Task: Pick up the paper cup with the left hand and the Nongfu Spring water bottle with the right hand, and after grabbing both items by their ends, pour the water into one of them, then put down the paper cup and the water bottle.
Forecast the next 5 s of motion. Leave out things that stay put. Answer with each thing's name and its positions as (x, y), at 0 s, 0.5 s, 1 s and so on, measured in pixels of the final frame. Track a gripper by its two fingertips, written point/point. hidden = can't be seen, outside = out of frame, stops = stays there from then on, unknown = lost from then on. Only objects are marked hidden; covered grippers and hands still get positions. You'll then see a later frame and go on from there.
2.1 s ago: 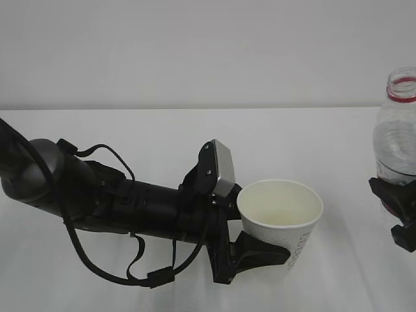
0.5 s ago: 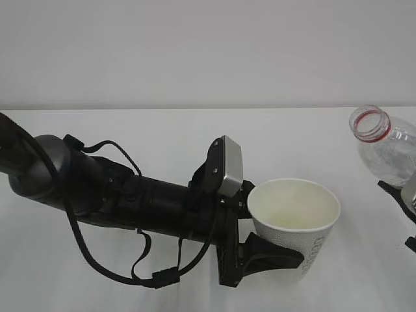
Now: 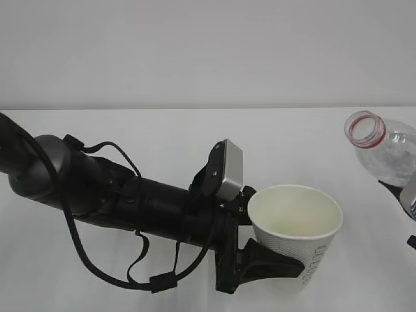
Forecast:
clear plastic water bottle with red neck ring: (395, 157) (391, 160) (388, 163) (386, 162) (387, 154) (387, 148) (385, 142) (382, 148) (381, 145) (380, 143) (380, 139)
robot's right gripper: (388, 182)/(409, 150) (389, 182)/(408, 149) (390, 182)/(407, 148) (390, 175)/(406, 141) (396, 164)/(413, 130) (398, 158)/(415, 123) (398, 147)/(414, 113) (393, 152)/(408, 118) (394, 146)/(407, 112) (394, 142)/(408, 108) (395, 137)/(409, 102)

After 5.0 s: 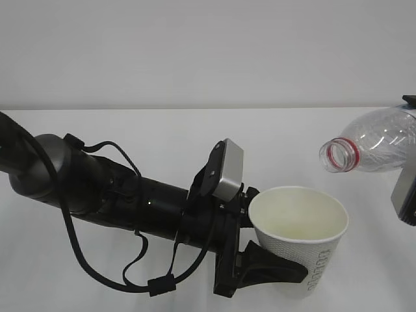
clear plastic water bottle with red neck ring: (380, 140) (380, 136) (380, 133) stops
robot's right gripper: (395, 137)/(409, 102) (396, 132)/(410, 97) (396, 129)/(410, 94) (397, 124)/(410, 89) stops

